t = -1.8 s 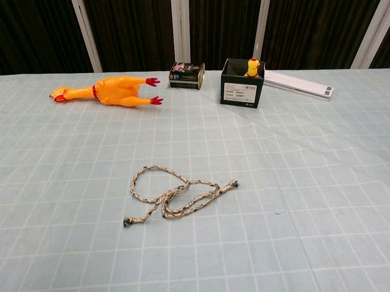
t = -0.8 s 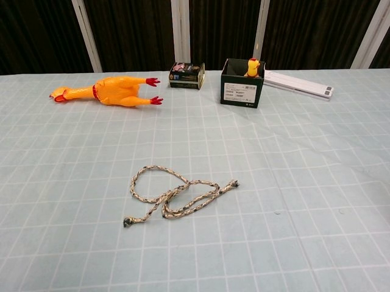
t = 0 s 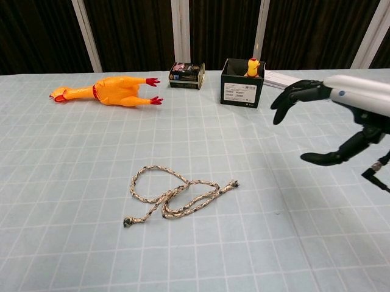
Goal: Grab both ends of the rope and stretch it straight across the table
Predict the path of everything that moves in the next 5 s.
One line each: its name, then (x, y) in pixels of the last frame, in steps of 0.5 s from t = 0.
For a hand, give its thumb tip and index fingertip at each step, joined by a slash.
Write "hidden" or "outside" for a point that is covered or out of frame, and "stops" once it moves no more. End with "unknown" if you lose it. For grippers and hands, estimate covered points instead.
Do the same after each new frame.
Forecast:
beige braided rope: (177, 195) (177, 195) (177, 195) (177, 195) (177, 195) (177, 194) (177, 194) (177, 194) (178, 194) (183, 191) (190, 187)
right robot hand: (302, 157)/(275, 123) (265, 176)/(249, 152) (239, 190)/(230, 174) (233, 192)/(225, 179) (228, 195)/(221, 182) (223, 196)/(219, 186) (222, 193)/(218, 187) (221, 193)/(219, 188) (226, 189)/(223, 187) (238, 175)/(235, 174) (251, 159)/(248, 158)

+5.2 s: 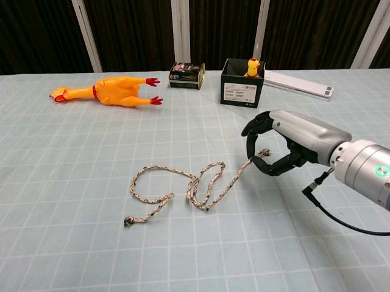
beige braided rope: (191, 186) (192, 186) (194, 184) (195, 183) (196, 182) (196, 182) (196, 182) (195, 180) (193, 178) (187, 171) (172, 161)
left robot hand: outside (35, 196)/(69, 151) (97, 214)/(115, 184) (119, 220)/(132, 196) (132, 226)/(141, 209) (134, 226)/(140, 217) (131, 222)/(135, 218) (124, 216)/(128, 216) (114, 204)/(118, 204) (88, 174)/(92, 174) (33, 134)/(38, 134)
right robot hand: (253, 159)/(251, 158) (255, 158)/(252, 157) (260, 153)/(258, 152) (263, 152)/(260, 151) (264, 151)/(262, 150) (265, 151)/(263, 150) (266, 151)/(264, 151) (267, 151)/(265, 151) (269, 149)/(267, 148) (277, 141)/(275, 140) (292, 129)/(290, 128)

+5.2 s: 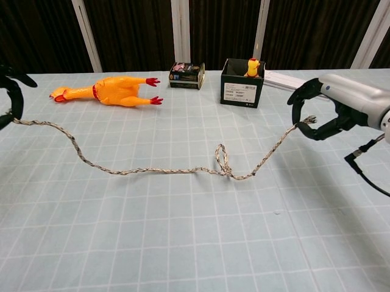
beige braided rope: (166, 157) (166, 146) (176, 139) (182, 128) (187, 118) (191, 113) (193, 116) (194, 119) (194, 151) (193, 167) (193, 179)
left robot hand: (11, 117)/(17, 118) (0, 108)/(0, 108) outside outside outside outside outside outside outside outside outside
right robot hand: (299, 124)/(296, 123) (334, 109)/(331, 108) (365, 97)/(362, 96) (383, 93)/(382, 92) (389, 94)/(389, 92) outside outside outside outside outside outside

